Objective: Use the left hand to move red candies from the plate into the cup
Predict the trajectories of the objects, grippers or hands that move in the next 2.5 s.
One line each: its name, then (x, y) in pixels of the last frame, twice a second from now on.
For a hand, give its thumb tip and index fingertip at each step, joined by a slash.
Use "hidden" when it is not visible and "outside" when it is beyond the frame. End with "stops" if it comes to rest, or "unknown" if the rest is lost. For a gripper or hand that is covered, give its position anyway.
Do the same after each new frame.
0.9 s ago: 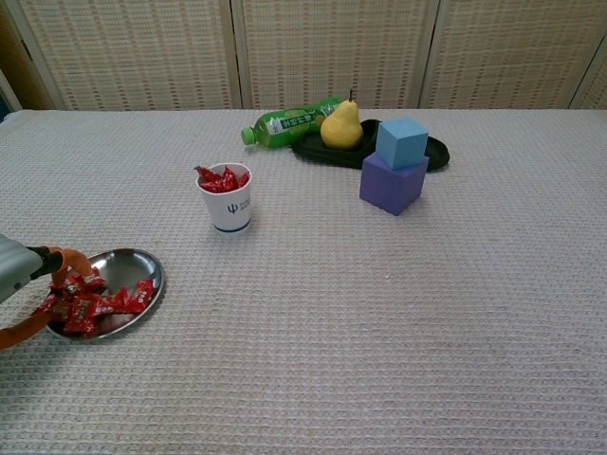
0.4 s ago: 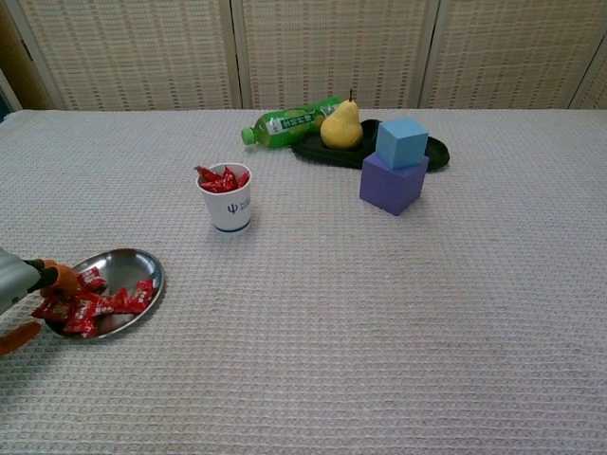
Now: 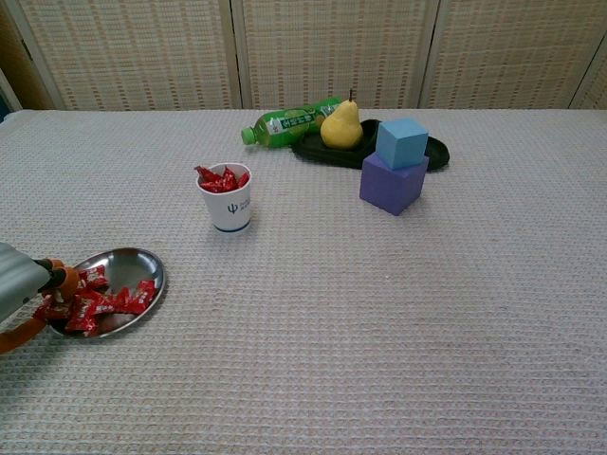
red wrapped candy: (53, 308) (51, 309) (61, 255) (159, 176) (211, 159) (224, 179)
left robot hand: (42, 322)/(50, 298) (43, 320)/(38, 300) (49, 265)/(40, 250) (149, 185)/(138, 176) (204, 167)/(193, 157) (216, 176)/(214, 157)

